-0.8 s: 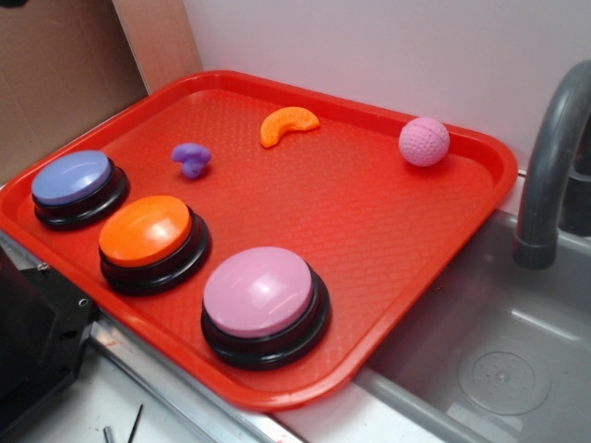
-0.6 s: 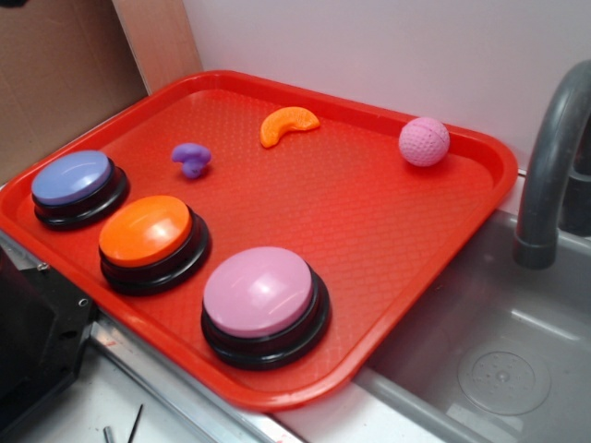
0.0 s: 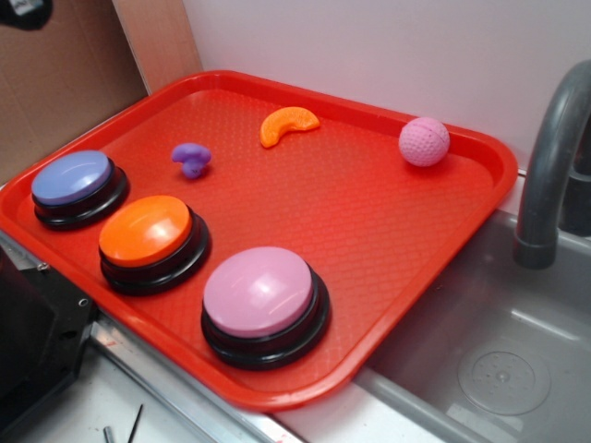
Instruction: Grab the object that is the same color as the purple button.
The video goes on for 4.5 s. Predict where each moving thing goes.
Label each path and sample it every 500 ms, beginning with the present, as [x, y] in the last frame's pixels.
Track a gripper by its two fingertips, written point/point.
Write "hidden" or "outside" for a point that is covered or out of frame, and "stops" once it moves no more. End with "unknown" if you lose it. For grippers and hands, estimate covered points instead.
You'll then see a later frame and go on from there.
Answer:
purple toy mushroom: [191, 159] [191, 159] [191, 159] [191, 159] [191, 159] [191, 159] [187, 160] [183, 160] [177, 159] [177, 90]
robot's right gripper: outside/[36, 19] [57, 55]/[121, 59] [146, 97]/[206, 103] [187, 129]/[245, 138] [186, 138]/[241, 148] [177, 140]/[229, 149] [172, 151]/[224, 163] [178, 161]/[217, 171] [172, 155]/[210, 163] [170, 90]/[215, 92]

